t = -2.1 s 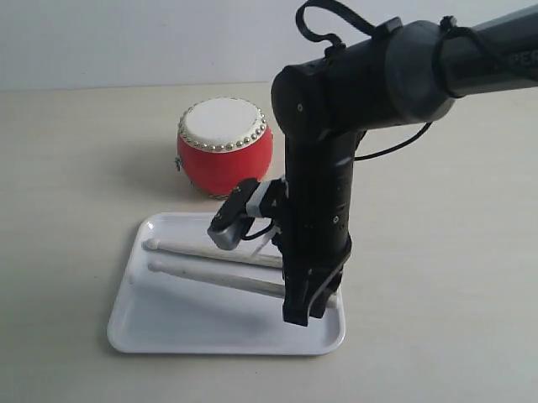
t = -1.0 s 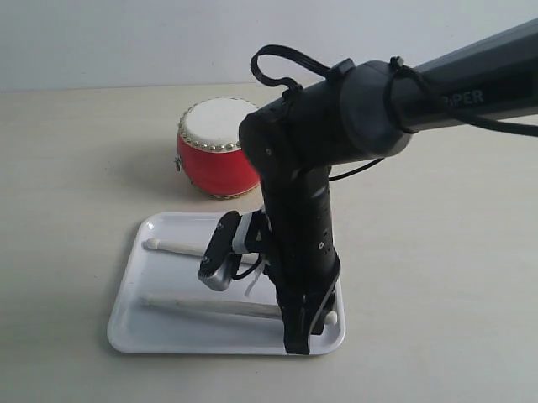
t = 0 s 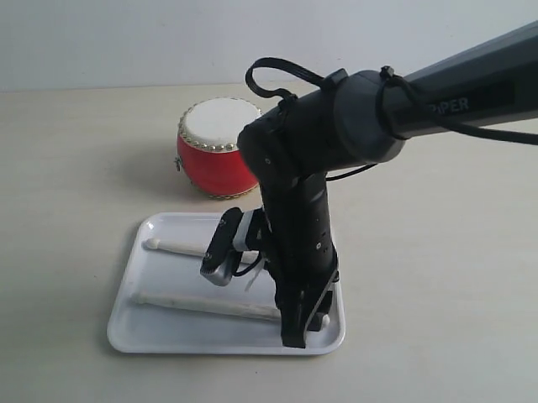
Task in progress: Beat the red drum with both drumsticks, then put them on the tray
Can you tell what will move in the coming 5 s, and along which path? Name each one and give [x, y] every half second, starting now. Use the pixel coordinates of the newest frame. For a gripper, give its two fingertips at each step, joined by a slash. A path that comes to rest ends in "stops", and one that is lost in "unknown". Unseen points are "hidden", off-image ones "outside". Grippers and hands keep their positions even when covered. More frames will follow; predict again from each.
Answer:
white wooden drumstick: [232, 309] [235, 290] stops
robot's right gripper: [310, 331]/[314, 301] [281, 247]/[287, 226] [317, 203]/[317, 203] [446, 10]/[446, 10] [452, 55]/[453, 55] stops

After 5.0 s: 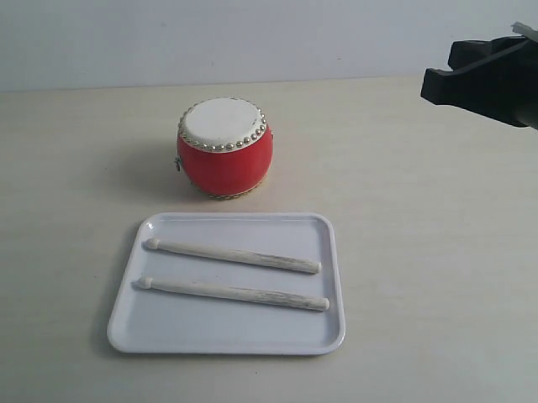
robot's right gripper: [453, 54]/[454, 54] [453, 54]/[454, 54] [453, 54]/[454, 54] [488, 79]/[489, 79] outside outside outside outside outside stops

